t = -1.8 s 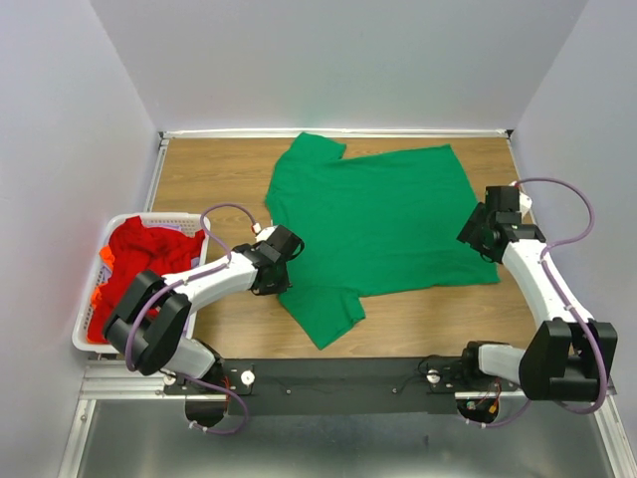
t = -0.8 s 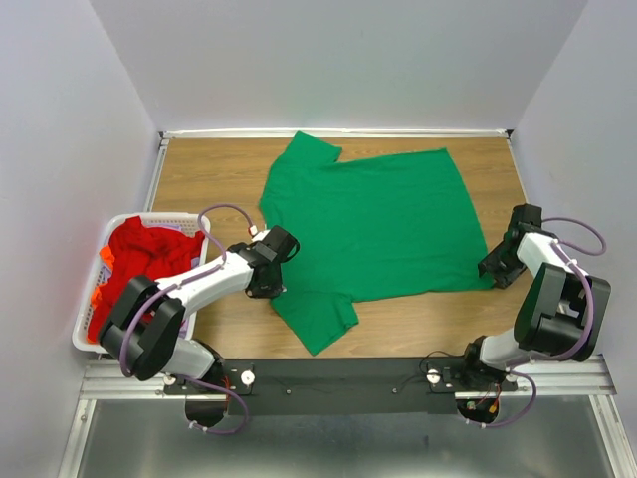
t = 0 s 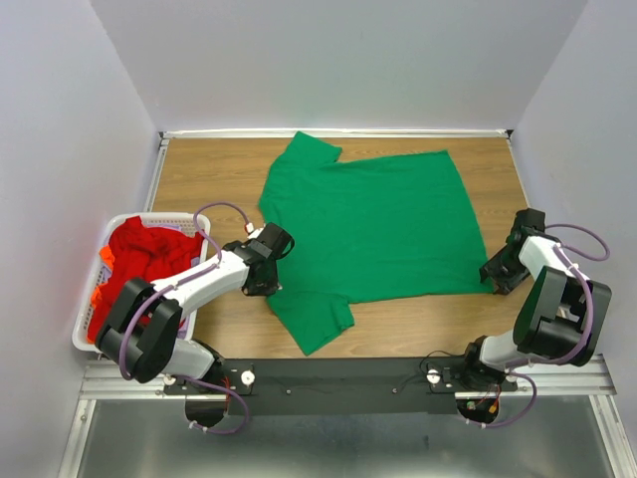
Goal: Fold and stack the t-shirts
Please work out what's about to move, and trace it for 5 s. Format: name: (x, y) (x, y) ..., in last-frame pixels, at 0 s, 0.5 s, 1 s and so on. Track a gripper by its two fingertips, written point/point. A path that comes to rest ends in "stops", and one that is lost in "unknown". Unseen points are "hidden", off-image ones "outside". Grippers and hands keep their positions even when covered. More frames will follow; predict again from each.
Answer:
green t-shirt: (364, 232) (364, 232) (366, 234) (367, 231) (367, 222) (366, 214) stops
robot's left gripper: (268, 292)/(268, 292) (269, 291)/(269, 291) (266, 289)/(266, 289) (260, 279)/(260, 279) (257, 261)/(257, 261) (258, 247)/(258, 247) (260, 242)/(260, 242) (259, 241)/(259, 241) (246, 239)/(263, 237) (233, 246)/(256, 241) (230, 256)/(253, 250)
robot's right gripper: (484, 282)/(495, 292) (486, 286)/(493, 294) (490, 289)/(490, 289) (495, 288)/(495, 288) (495, 254)/(495, 254) (488, 239)/(488, 239) (484, 233)/(484, 233) (479, 228)/(479, 228) (473, 220)/(484, 227) (380, 208)/(396, 207) (299, 276)/(310, 265)

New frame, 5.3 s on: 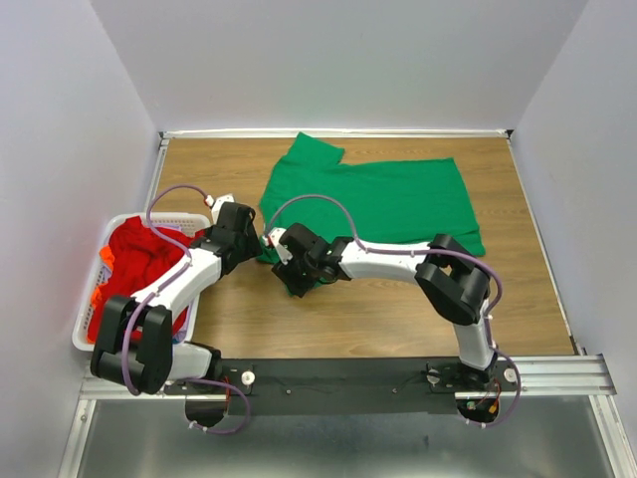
robot's left gripper: (231, 255)/(253, 248) (231, 253)/(253, 246) (231, 253)/(253, 246) (232, 254)/(254, 247) (235, 256)/(256, 250) (236, 257)/(258, 250) (237, 257)/(258, 251) (242, 253)/(264, 246) (248, 258)/(260, 254) stops
robot's right gripper: (291, 290)/(301, 278) (295, 279)/(295, 279) (293, 244)/(293, 244) (294, 214)/(294, 214) (295, 204)/(295, 204) (296, 202)/(296, 202) (305, 195)/(314, 184) (305, 213)/(321, 196) (311, 223)/(325, 206) (311, 227)/(324, 210) (315, 228)/(328, 211)

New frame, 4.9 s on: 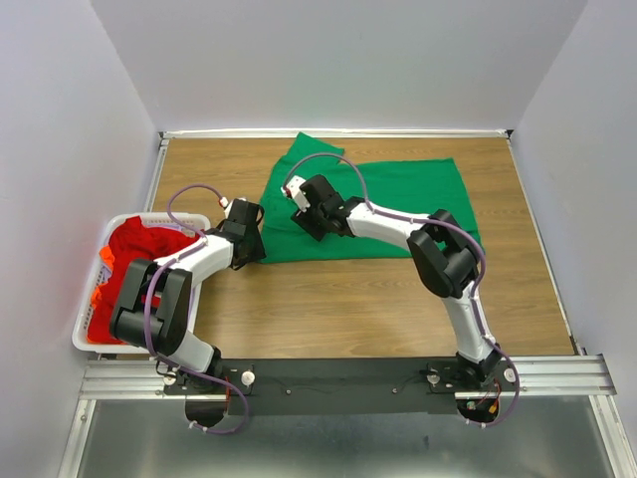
green t-shirt: (366, 206) (366, 206) (366, 206) (366, 206) (366, 206) (366, 205) (362, 208) (357, 213) (357, 215) (354, 221) (353, 223)
robot's left gripper: (249, 258)/(259, 255) (249, 258)/(259, 255) (245, 261)/(260, 257) (260, 237)/(280, 233) (297, 242)/(311, 242) (293, 251)/(307, 252) (287, 255)/(302, 256) (274, 256)/(292, 255) (257, 256)/(270, 253) (251, 268)/(263, 265) (248, 245)/(267, 240)
robot's right gripper: (315, 229)/(328, 212) (332, 206)/(348, 192) (341, 194)/(360, 185) (365, 212)/(387, 202) (350, 238)/(371, 222) (353, 228)/(373, 211) (380, 198)/(402, 184) (412, 193)/(437, 192) (453, 232)/(462, 239) (477, 260)/(483, 269) (441, 219)/(454, 226)

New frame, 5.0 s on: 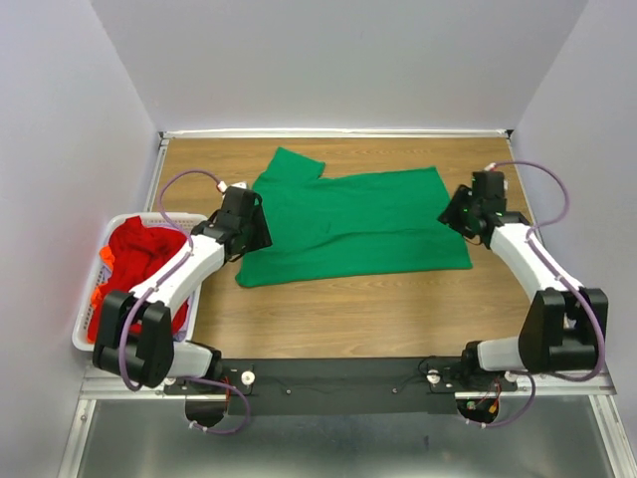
green t-shirt: (353, 223) (353, 223) (359, 237) stops
robot's left gripper: (248, 245)/(267, 240) (251, 260)/(270, 257) (251, 270)/(272, 265) (248, 189)/(269, 189) (254, 183)/(266, 185) (259, 189)/(270, 191) (267, 191)/(269, 191) stops
robot's right gripper: (440, 219)/(454, 226) (423, 254)/(442, 260) (436, 264)/(458, 276) (429, 227)/(449, 235) (428, 229)/(448, 236) (429, 229)/(449, 235) (432, 191)/(452, 198) (435, 177)/(451, 179) (441, 183)/(452, 183) (435, 184)/(446, 183) (443, 182)/(444, 182)

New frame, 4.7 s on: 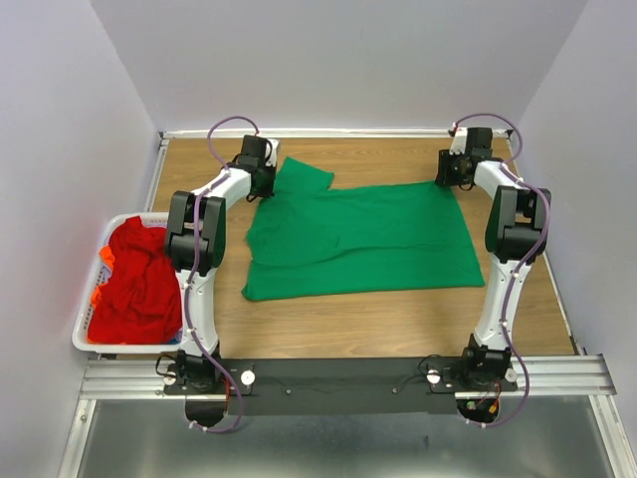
robot's left gripper: (267, 194)/(267, 194) (266, 194)/(266, 194) (264, 192)/(264, 192) (260, 182)/(260, 182) (253, 188)/(253, 188) (250, 206)/(250, 206) (249, 215)/(249, 215) (249, 222)/(249, 222) (234, 224)/(261, 222) (255, 181)/(276, 180) (269, 199)/(283, 199)
robot's right gripper: (436, 183)/(447, 182) (443, 182)/(443, 182) (444, 181)/(444, 181) (451, 167)/(451, 167) (452, 179)/(452, 179) (457, 188)/(457, 188) (458, 193)/(458, 193) (455, 207)/(455, 207) (447, 206)/(463, 215) (439, 206)/(458, 215) (429, 221)/(448, 229)

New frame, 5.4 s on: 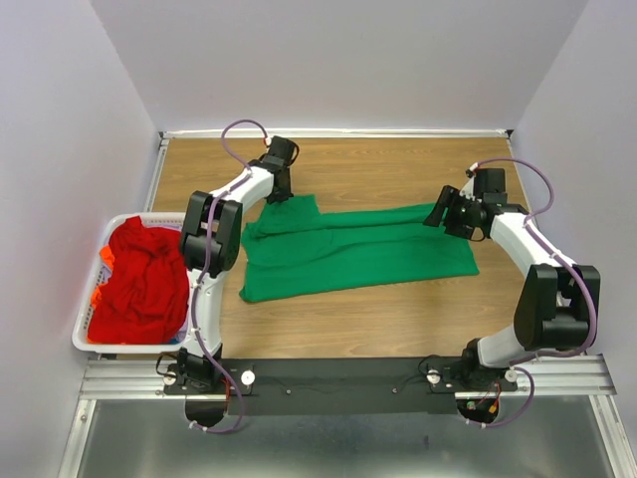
robot's left gripper: (278, 200)/(279, 200) (274, 213)/(274, 213) (291, 243)/(291, 243) (295, 262)/(295, 262) (292, 264)/(315, 268) (262, 241)/(270, 240) (255, 234)/(261, 233) (254, 233)/(260, 232) (253, 232)/(259, 231) (247, 232)/(264, 229) (287, 196)/(312, 201)
robot's right gripper: (425, 223)/(444, 231) (422, 222)/(440, 229) (418, 222)/(436, 229) (417, 222)/(434, 229) (388, 226)/(406, 229) (325, 230)/(336, 224) (295, 245)/(304, 237) (303, 246)/(303, 246) (321, 252)/(321, 252) (348, 247)/(359, 241) (405, 207)/(426, 210)

